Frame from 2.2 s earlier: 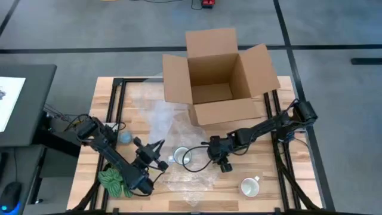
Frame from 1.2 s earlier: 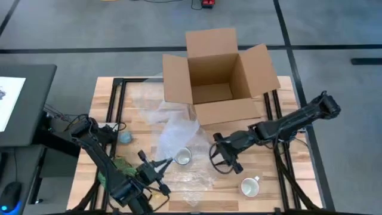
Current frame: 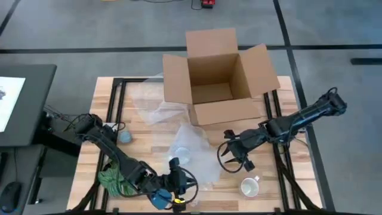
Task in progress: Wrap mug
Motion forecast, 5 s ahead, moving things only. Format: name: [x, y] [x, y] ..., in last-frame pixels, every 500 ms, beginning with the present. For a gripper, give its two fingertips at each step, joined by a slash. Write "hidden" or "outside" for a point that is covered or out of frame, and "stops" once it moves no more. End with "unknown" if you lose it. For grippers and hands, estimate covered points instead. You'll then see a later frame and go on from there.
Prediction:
bubble wrap sheet: [192, 162] [188, 163] [189, 164] [188, 166] [188, 169] [188, 169] [188, 168] [187, 165] [189, 161] stops
left gripper: [195, 180]/[196, 183] [190, 190]/[191, 192] [183, 174]/[184, 184] [179, 174]/[186, 184] [173, 178]/[180, 190] [170, 177]/[178, 188] [177, 174]/[186, 185] [171, 168]/[180, 178] [170, 165]/[179, 175] [174, 170]/[184, 182] [175, 171]/[184, 182]
right gripper: [221, 156]/[224, 163] [218, 157]/[221, 164] [204, 155]/[207, 163] [201, 157]/[204, 164] [203, 152]/[205, 159] [206, 151]/[208, 159] [208, 169]/[212, 176] [199, 152]/[202, 158] [200, 133]/[202, 143] [202, 136]/[204, 143] [201, 148]/[206, 154]

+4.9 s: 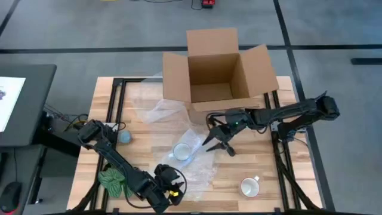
left gripper: [175, 171]/[184, 183] [174, 172]/[183, 183] [167, 177]/[177, 188] [161, 180]/[171, 191] [164, 179]/[174, 190] [165, 178]/[175, 189] [165, 178]/[176, 188] [166, 177]/[176, 188] [166, 177]/[176, 187] stops
right gripper: [202, 145]/[206, 151] [195, 155]/[199, 161] [182, 156]/[187, 161] [178, 152]/[184, 156] [179, 151]/[184, 154] [180, 152]/[184, 154] [180, 154]/[184, 157] [180, 155]/[184, 157] [180, 155]/[184, 157] [180, 155]/[185, 157] [182, 153]/[187, 156]

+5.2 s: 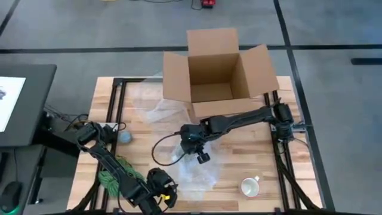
left gripper: [168, 174]/[178, 185] [172, 170]/[181, 177] [177, 165]/[184, 170] [174, 169]/[183, 174] [182, 171]/[187, 178] [186, 168]/[189, 177] [184, 166]/[187, 174] [182, 168]/[185, 177] [182, 168]/[185, 176] [182, 164]/[187, 173] [183, 161]/[188, 169]
right gripper: [183, 153]/[187, 155] [183, 153]/[187, 156] [183, 154]/[187, 156] [180, 154]/[184, 156] [177, 153]/[181, 155] [175, 152]/[180, 154] [176, 149]/[180, 151] [177, 153]/[181, 155] [178, 156]/[182, 158] [179, 154]/[183, 156] [180, 152]/[184, 154]

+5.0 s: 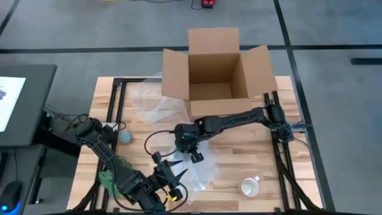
left gripper: [183, 161]/[188, 169] [181, 158]/[185, 166] [180, 157]/[185, 166] [179, 160]/[184, 169] [179, 164]/[184, 172] [178, 169]/[183, 178] [178, 177]/[181, 185] [179, 175]/[183, 183] [180, 173]/[184, 182] stops
right gripper: [180, 152]/[184, 154] [179, 155]/[183, 157] [177, 156]/[181, 159] [177, 159]/[181, 162] [177, 163]/[182, 165] [177, 164]/[181, 167] [175, 152]/[180, 155] stops

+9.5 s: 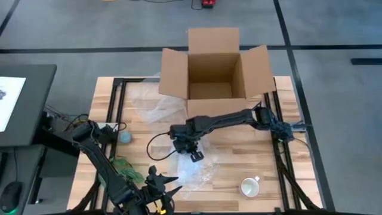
open cardboard box: [215, 77] [218, 76] [219, 77] [220, 78] stops
left gripper: [178, 177]/[182, 186] [180, 176]/[183, 185] [180, 176]/[184, 184] [180, 175]/[184, 183] [180, 175]/[184, 183] [181, 174]/[184, 182] [181, 170]/[185, 179] [179, 167]/[184, 175] [176, 164]/[181, 172] [175, 162]/[180, 169] [176, 161]/[180, 168]
right gripper: [178, 152]/[183, 155] [180, 147]/[184, 149] [183, 148]/[187, 150] [186, 148]/[190, 151] [183, 147]/[187, 150] [182, 146]/[186, 148] [182, 142]/[186, 144] [180, 144]/[184, 147] [180, 147]/[185, 149] [182, 150]/[186, 152] [183, 152]/[187, 155]

